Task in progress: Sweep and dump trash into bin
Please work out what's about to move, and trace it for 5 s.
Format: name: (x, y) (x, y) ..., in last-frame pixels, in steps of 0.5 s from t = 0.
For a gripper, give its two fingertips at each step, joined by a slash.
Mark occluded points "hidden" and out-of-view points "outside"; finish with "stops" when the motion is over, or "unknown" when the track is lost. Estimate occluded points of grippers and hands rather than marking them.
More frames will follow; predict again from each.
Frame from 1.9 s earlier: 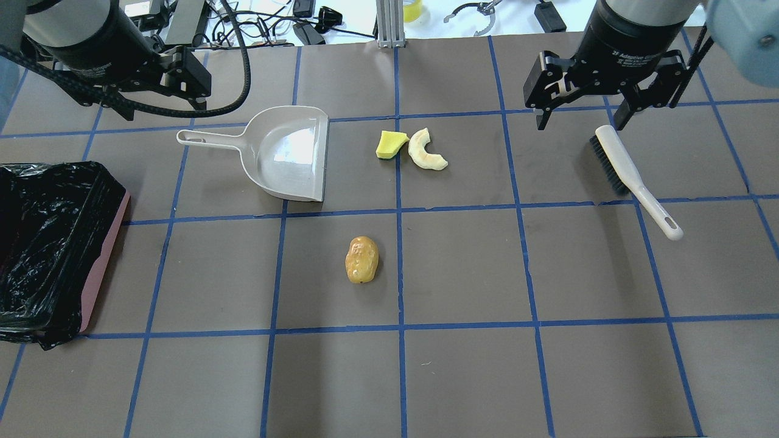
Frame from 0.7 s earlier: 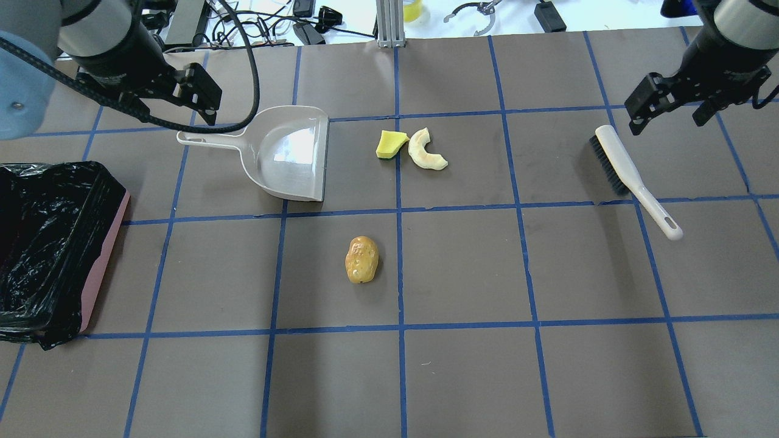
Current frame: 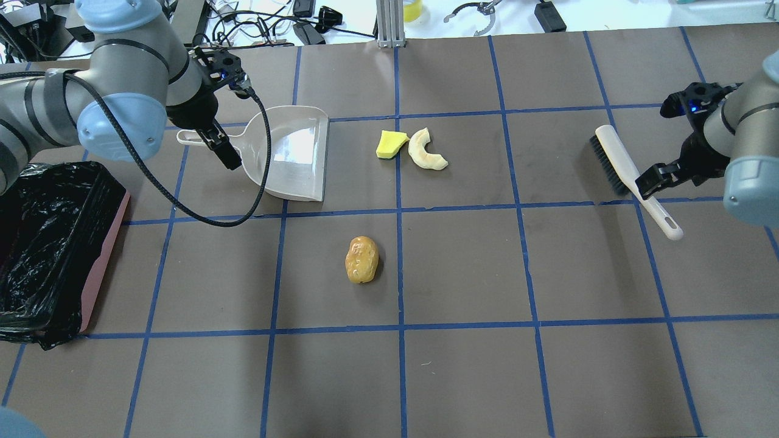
white brush with black bristles: (631, 176) (631, 176) (631, 176) (631, 176) (629, 176) (629, 174) (621, 144) (578, 150) (532, 159) (490, 167) (465, 175)
robot's left gripper: (211, 134)/(236, 166) (210, 121)/(211, 158) (212, 123)/(205, 160) (216, 129)/(209, 165) (218, 132)/(212, 165) (219, 139)/(215, 159) stops
robot's right gripper: (643, 195)/(691, 183) (636, 212)/(678, 198) (640, 218)/(681, 204) (643, 222)/(670, 213) (647, 221)/(664, 215) (651, 212)/(664, 208) (636, 191)/(650, 189) (558, 202)/(573, 201) (499, 206)/(513, 207) (482, 212)/(496, 213) (455, 218)/(468, 219)

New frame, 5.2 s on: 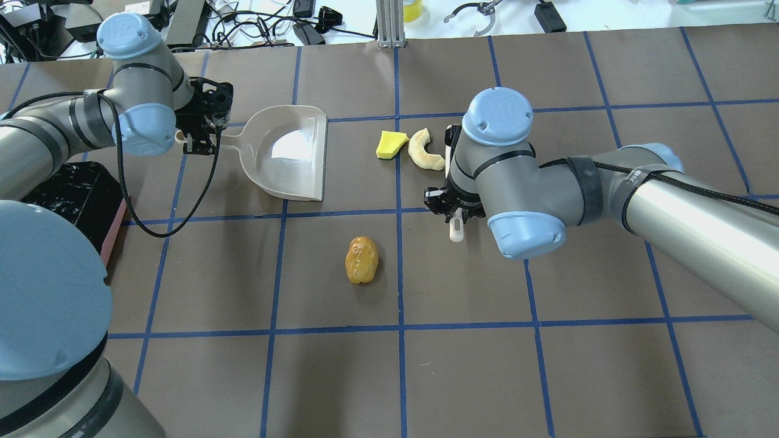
white brush with black bristles: (454, 179) (425, 179) (390, 178) (359, 175) (330, 180) (300, 184) (296, 174) (336, 138) (360, 120) (357, 125) (350, 131)
yellow sponge piece: (391, 144) (386, 142) (362, 132) (338, 124) hidden (332, 114) (332, 114) hidden (329, 116) stops
pale curved bread piece: (425, 151) (415, 147) hidden hidden hidden (317, 141) (312, 140) (307, 141) stops
robot's right gripper: (440, 218)/(454, 220) (406, 222)/(419, 224) (375, 219)/(388, 222) (336, 213)/(349, 216) (295, 217)/(308, 220) (261, 221)/(274, 225) (267, 212)/(281, 216) (330, 176)/(344, 177) (364, 161)/(377, 160) (353, 167)/(365, 168) (324, 180)/(336, 182)

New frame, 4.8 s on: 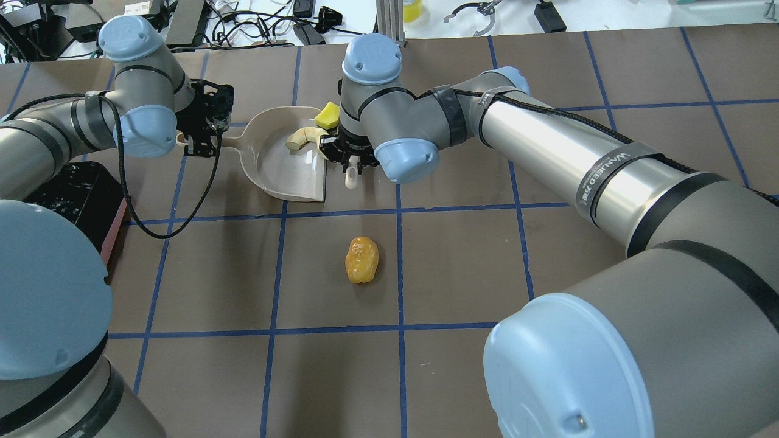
beige dustpan: (273, 151) (273, 151) (273, 151) (276, 149) (280, 141) (270, 148) (268, 199) (269, 241) (268, 259) stops
white brush with black bristles: (355, 128) (341, 137) (365, 133) (409, 169) (410, 179) (410, 196) (407, 219) (397, 244) (386, 259) (372, 267) (350, 275)
yellow sponge piece: (329, 116) (321, 118) (322, 120) (325, 119) (328, 107) (318, 112) (321, 162) (323, 202) (323, 218) (320, 221) (316, 221)
pale curved bread piece: (307, 141) (302, 141) (302, 141) (309, 139) (313, 128) (303, 135) (305, 185) (306, 225) (306, 243) (303, 245) (296, 245)
robot's left gripper: (219, 143)/(216, 156) (218, 143)/(216, 155) (218, 142)/(216, 154) (221, 141)/(219, 154) (225, 136)/(223, 149) (212, 152)/(211, 165) (209, 190)/(206, 205) (208, 230)/(204, 246) (209, 248)/(205, 263) stops
robot's right gripper: (333, 174)/(345, 176) (322, 182)/(335, 184) (361, 182)/(375, 183) (402, 218)/(417, 218) (401, 225)/(416, 226) (403, 244)/(418, 245) (404, 258)/(418, 259) (386, 283)/(401, 284) (367, 303)/(381, 305) (346, 312)/(360, 315) (329, 315)/(343, 319)

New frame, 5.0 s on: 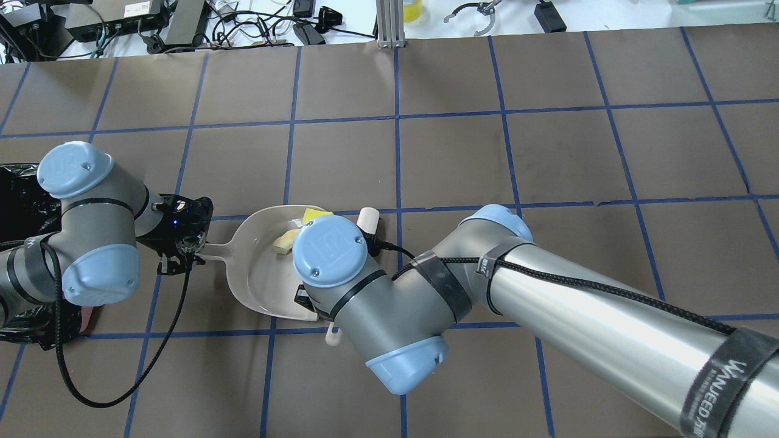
beige dustpan: (267, 260) (266, 260) (264, 254) (252, 237) (239, 220) (186, 199) (102, 195) (37, 213) (4, 226) hidden (2, 173)
white brush with black bristles: (352, 275) (334, 275) (311, 268) (347, 234) (384, 200) (464, 153) (584, 114) (629, 134) (631, 157) stops
yellow sponge piece: (316, 221) (310, 221) (303, 220) (289, 205) (274, 189) (225, 167) (146, 161) (80, 179) (17, 192) (14, 198) (40, 215)
pale curved bread piece: (297, 245) (292, 245) hidden hidden (245, 202) (201, 187) (120, 183) (49, 200) (1, 212) (6, 226) (82, 207)
golden-brown potato-shaped lump: hidden hidden (253, 263) (239, 245) (225, 227) (172, 205) (86, 201) (17, 217) hidden hidden (47, 273)
robot's left gripper: (207, 248)/(204, 263) (208, 247)/(205, 262) (208, 245)/(204, 260) (208, 244)/(205, 258) (191, 223)/(188, 238) (120, 183)/(116, 199) (32, 184)/(26, 201) outside outside outside outside
robot's right gripper: (330, 315)/(344, 319) (310, 314)/(324, 319) (280, 309)/(294, 315) (281, 302)/(295, 308) (340, 259)/(355, 262) (450, 190)/(464, 192) (584, 157)/(598, 157) (642, 181)/(655, 181) (635, 202)/(648, 201) (635, 204)/(649, 203) (631, 196)/(660, 195)

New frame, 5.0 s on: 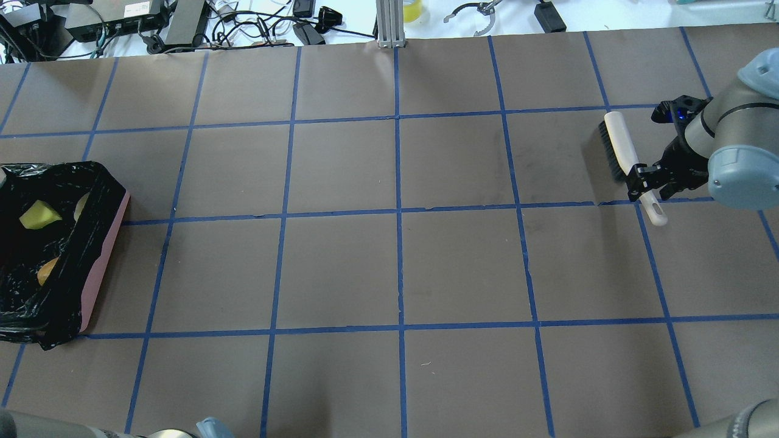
beige dustpan: (1, 175) (13, 141) (67, 104) (210, 117) (254, 133) (263, 143) (270, 151) stops
robot's left gripper: outside outside (37, 68)/(32, 85) (159, 101)/(156, 115) (204, 125)/(201, 138) (214, 134)/(210, 146) (218, 136)/(214, 149) (226, 116)/(218, 152) (208, 136)/(207, 175) (180, 179)/(202, 217) (161, 187)/(210, 203)
robot's right gripper: (630, 198)/(659, 197) (644, 167)/(679, 166) (610, 140)/(652, 141) (560, 129)/(609, 129) (547, 124)/(602, 125) (544, 127)/(607, 129) (528, 126)/(597, 129) (520, 127)/(588, 129) stops

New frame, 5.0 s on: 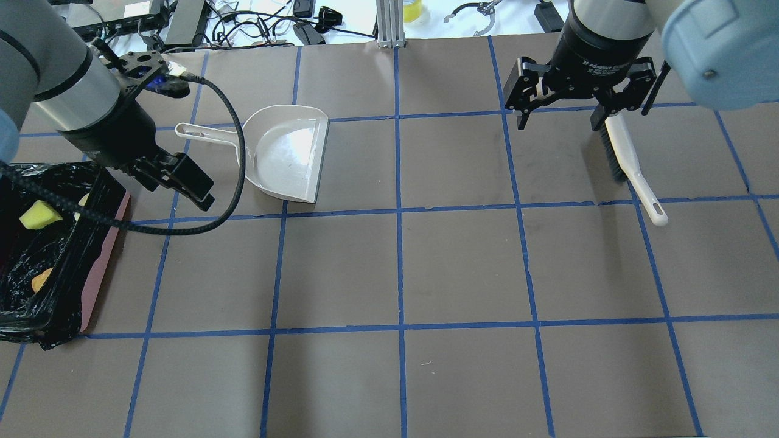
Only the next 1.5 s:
robot's left gripper: (161, 188)/(209, 206) (184, 172)/(242, 173) (188, 152)/(249, 155) (187, 149)/(249, 148)

